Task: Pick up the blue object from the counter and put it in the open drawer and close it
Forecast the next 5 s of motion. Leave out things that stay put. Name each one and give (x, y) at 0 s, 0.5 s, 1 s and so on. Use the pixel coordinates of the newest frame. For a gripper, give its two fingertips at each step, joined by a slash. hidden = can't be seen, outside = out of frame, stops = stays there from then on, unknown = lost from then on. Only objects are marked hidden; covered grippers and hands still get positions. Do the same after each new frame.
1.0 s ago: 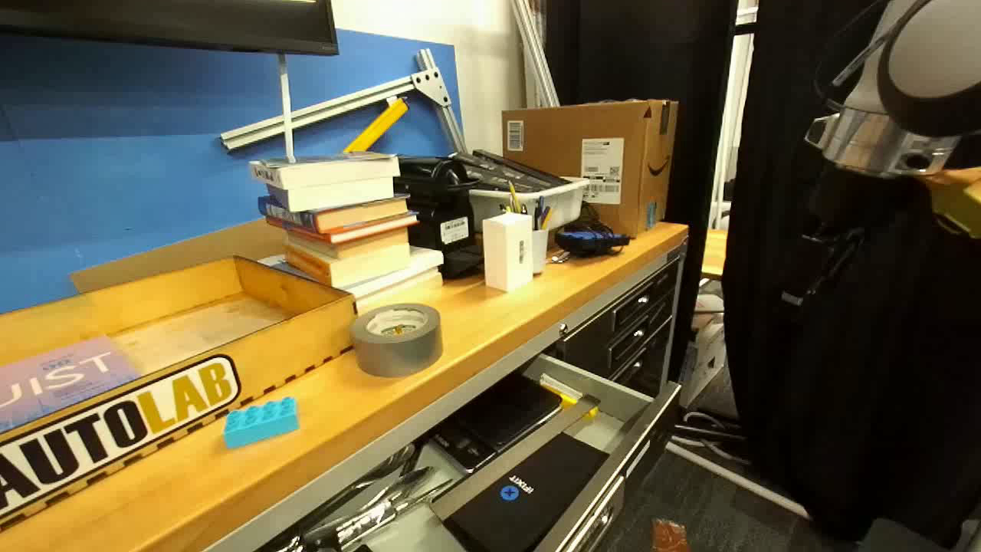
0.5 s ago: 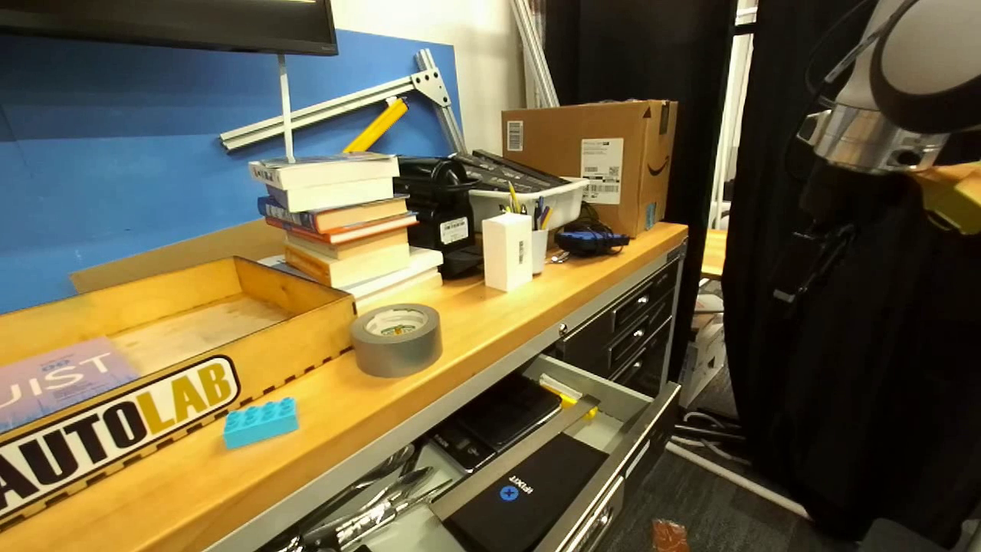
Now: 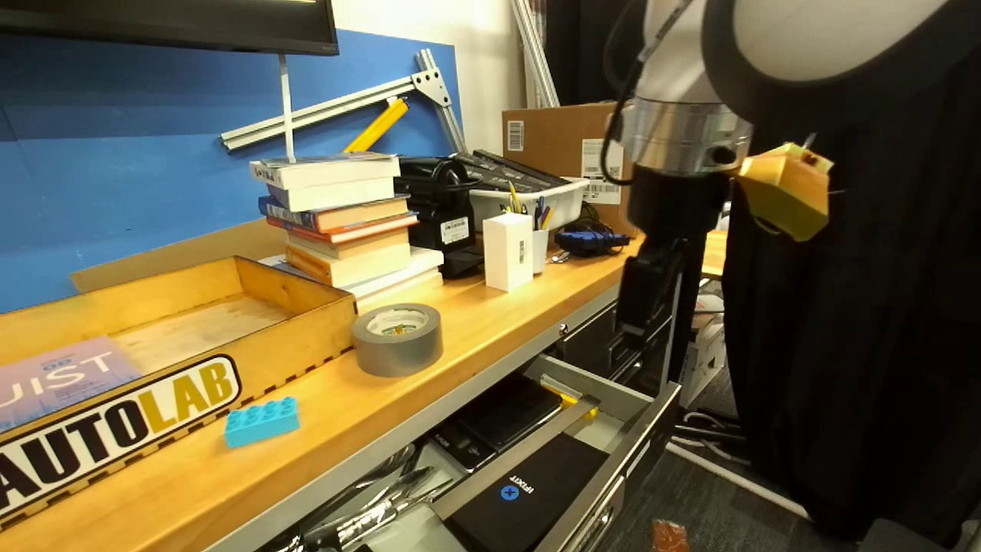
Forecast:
blue toy brick: (261, 422) (259, 422) (257, 422) (254, 421) (243, 421) (269, 416) (318, 408) (368, 401) (461, 426) (538, 448) (538, 448)
gripper: (659, 302)/(634, 346) (478, 368)/(431, 429) (335, 386)/(262, 441) (286, 404)/(208, 459) (271, 397)/(193, 451) (288, 391)/(218, 441) (284, 393)/(229, 432) (382, 387)/(337, 425) (483, 397)/(450, 433) (571, 393)/(545, 436) (660, 423)/(647, 471)

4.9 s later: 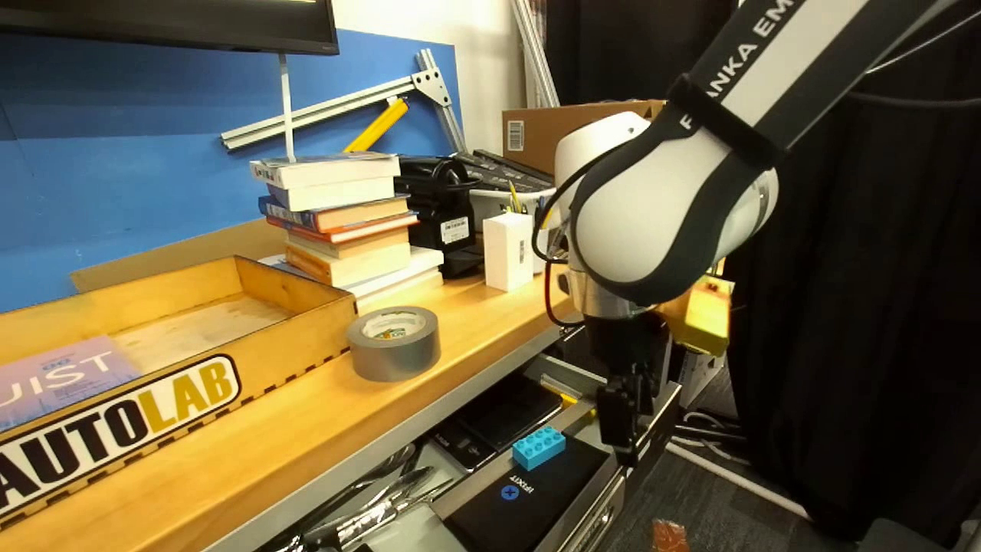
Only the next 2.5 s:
blue toy brick: (538, 448) (538, 448) (505, 427) (470, 405) hidden hidden
gray metal drawer with black front: (509, 469) (509, 469) (473, 466) (435, 463) (417, 463) (417, 463)
gripper: (642, 414)/(628, 462) (689, 441)/(677, 493) (659, 448)/(635, 496) (586, 419)/(551, 460) (545, 395)/(504, 430) (556, 378)/(513, 409)

